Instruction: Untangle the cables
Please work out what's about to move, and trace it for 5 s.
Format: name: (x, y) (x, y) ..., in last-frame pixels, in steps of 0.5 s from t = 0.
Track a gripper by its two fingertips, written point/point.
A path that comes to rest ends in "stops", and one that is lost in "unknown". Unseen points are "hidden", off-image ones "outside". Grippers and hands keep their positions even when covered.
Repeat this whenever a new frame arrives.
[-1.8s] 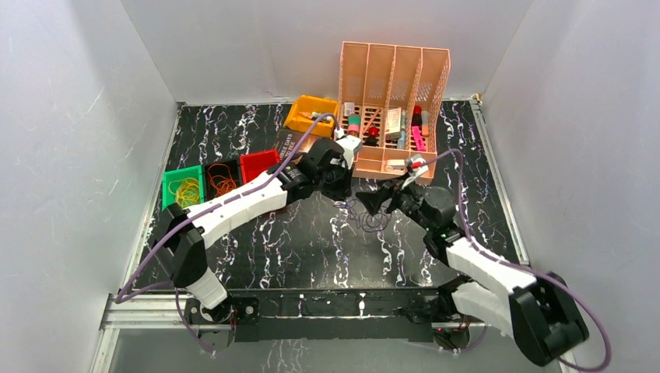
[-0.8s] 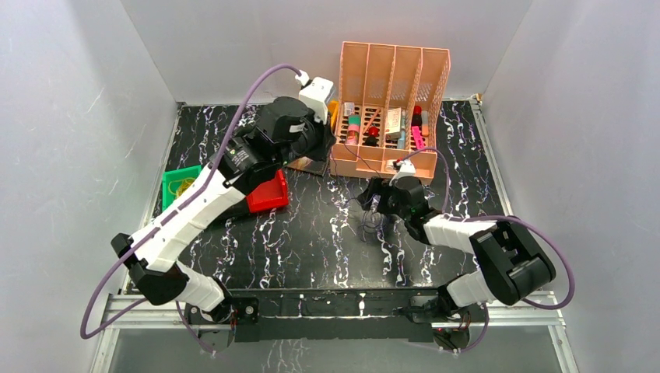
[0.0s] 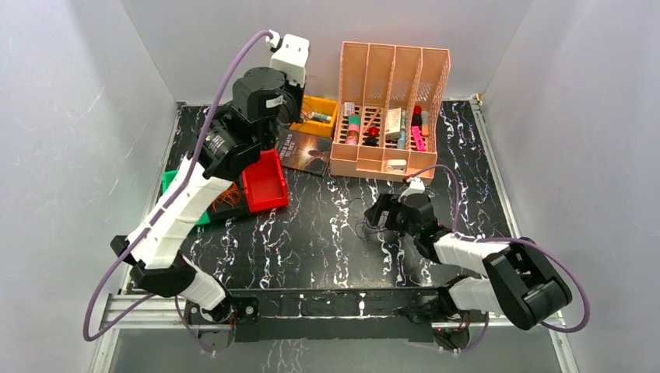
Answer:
thin purple cable: (308, 111) (256, 111) (256, 121) (258, 132) (259, 151) (264, 178) (265, 184) (265, 187) stops
robot's left gripper: (295, 89)/(297, 89) (234, 83)/(235, 83) (239, 95)/(240, 95) (237, 108)/(238, 108) (243, 127)/(244, 127) (253, 160)/(254, 160) (255, 166)/(256, 166) (253, 175)/(255, 175) (249, 170)/(258, 169) (244, 158)/(256, 157) (271, 161)/(286, 161)
robot's right gripper: (366, 211)/(388, 213) (366, 216)/(389, 217) (368, 218)/(391, 218) (362, 208)/(384, 204) (362, 210)/(383, 206) (362, 210)/(383, 207) (361, 211)/(383, 208) (362, 211)/(383, 208) (366, 203)/(388, 203) (382, 197)/(408, 202) (386, 186)/(412, 192)

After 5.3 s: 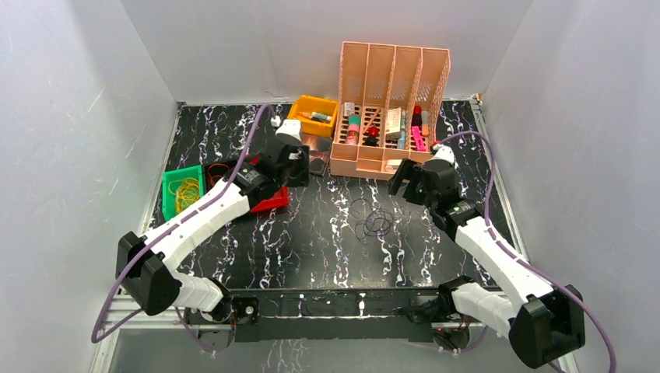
thin purple cable: (373, 221) (373, 221) (373, 221) (374, 221) (375, 220) (364, 215) (363, 208) (356, 201) (355, 199) (352, 198) (346, 188)
robot's left gripper: (291, 172)/(306, 173) (334, 193)/(349, 198) (365, 207)/(379, 213) (370, 221)/(375, 222) (367, 213)/(368, 214) (363, 181)/(364, 181) (358, 167)/(359, 168) (362, 164)/(363, 164) (362, 162)/(363, 162) (358, 158)/(359, 158) (350, 155)/(351, 155)
robot's right gripper: (389, 182)/(415, 189) (411, 185)/(432, 198) (412, 189)/(432, 203) (412, 189)/(432, 203) (398, 189)/(416, 198) (373, 194)/(390, 194) (365, 188)/(382, 186) (353, 190)/(368, 186) (354, 192)/(372, 190) (370, 195)/(391, 183) (360, 182)/(379, 167)

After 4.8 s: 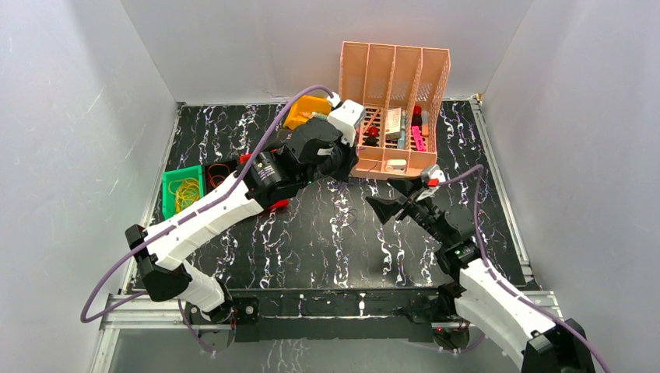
thin purple cable: (352, 194) (336, 178) (280, 132) (257, 125) (244, 115) (246, 105) (247, 98) (242, 82) (257, 84) (272, 87) (277, 89)
robot's left gripper: (357, 158)/(358, 159) (338, 145)/(339, 146) (298, 113)/(299, 113) (268, 87)/(270, 87) (238, 88)/(240, 88) (224, 92)/(226, 92) (227, 71)/(228, 71) (223, 61)/(224, 61) (227, 37)/(229, 37) (244, 33)/(245, 34) (280, 69)/(281, 68)
robot's right gripper: (367, 195)/(386, 179) (369, 171)/(391, 167) (377, 183)/(400, 185) (379, 185)/(403, 187) (376, 188)/(399, 190) (375, 190)/(397, 192) stops

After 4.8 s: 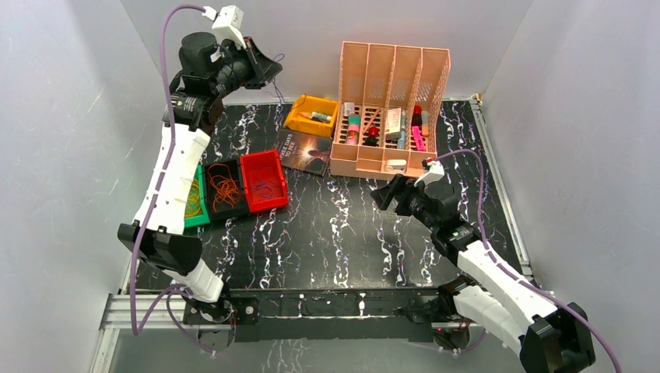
thin purple cable: (280, 89) (272, 89) (264, 90) (256, 91) (250, 103) (248, 117) (251, 139) (256, 165) (258, 175) (260, 182) (263, 184)
robot's left gripper: (280, 65)/(281, 65) (275, 24)/(275, 24) (251, 23)/(252, 23) (241, 49)/(243, 49) (239, 68)/(241, 68) (242, 88)/(243, 88) (250, 109)/(251, 109) (253, 133)/(254, 133) (249, 139)/(250, 139) (263, 162)/(264, 162) (266, 167)/(267, 167)

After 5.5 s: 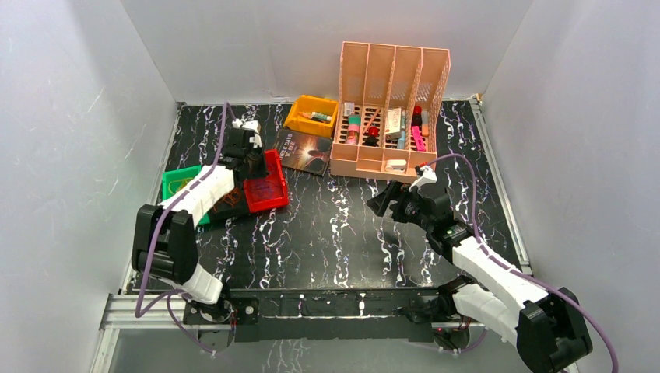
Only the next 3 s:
robot's left gripper: (265, 172)/(266, 172) (266, 183)/(267, 183) (264, 185)/(270, 184) (258, 171)/(270, 169) (252, 169)/(269, 166) (249, 165)/(268, 163) (237, 173)/(267, 168)
robot's right gripper: (368, 201)/(390, 206) (368, 202)/(389, 206) (369, 201)/(390, 205) (369, 201)/(390, 206) (370, 201)/(391, 205) (372, 201)/(394, 206) (392, 178)/(420, 179)

